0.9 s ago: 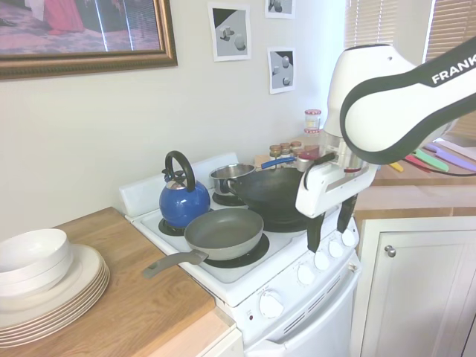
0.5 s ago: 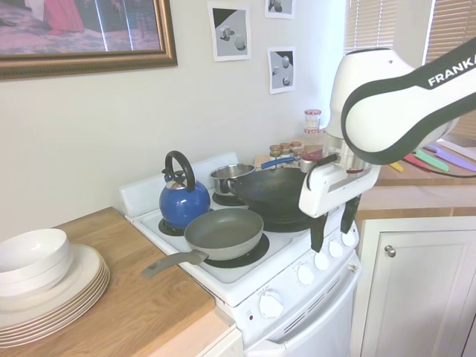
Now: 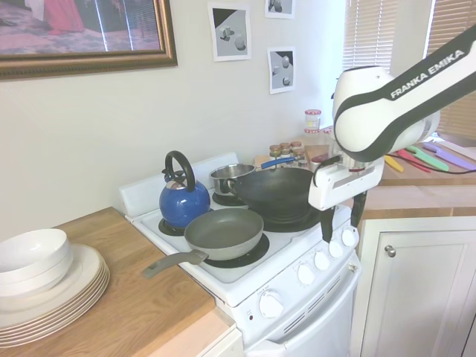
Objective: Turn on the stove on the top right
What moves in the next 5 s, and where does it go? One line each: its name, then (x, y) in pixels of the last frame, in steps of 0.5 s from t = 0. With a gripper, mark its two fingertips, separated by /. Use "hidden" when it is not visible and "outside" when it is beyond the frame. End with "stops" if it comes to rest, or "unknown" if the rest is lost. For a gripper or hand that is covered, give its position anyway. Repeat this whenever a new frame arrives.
gripper: (352, 226)/(330, 238) (356, 229)/(335, 241) (356, 229)/(336, 242) (351, 235)/(342, 241) (350, 238)/(346, 241) (348, 240)/(348, 240) (347, 245)/(347, 245) (345, 243)/(345, 243) (339, 242)/(339, 242) (339, 244)/(339, 244) (334, 249)/(334, 249)

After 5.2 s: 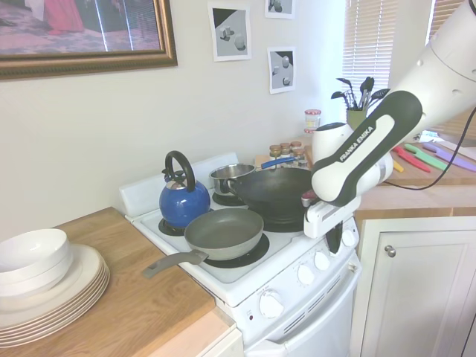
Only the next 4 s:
gripper: (334, 251)/(334, 251) (337, 254)/(337, 254) (337, 255)/(337, 255) (337, 257)/(337, 257) (336, 258)/(336, 258) (338, 258)/(338, 258) (343, 260)/(339, 263) (351, 254)/(340, 263) (363, 255)/(344, 271)

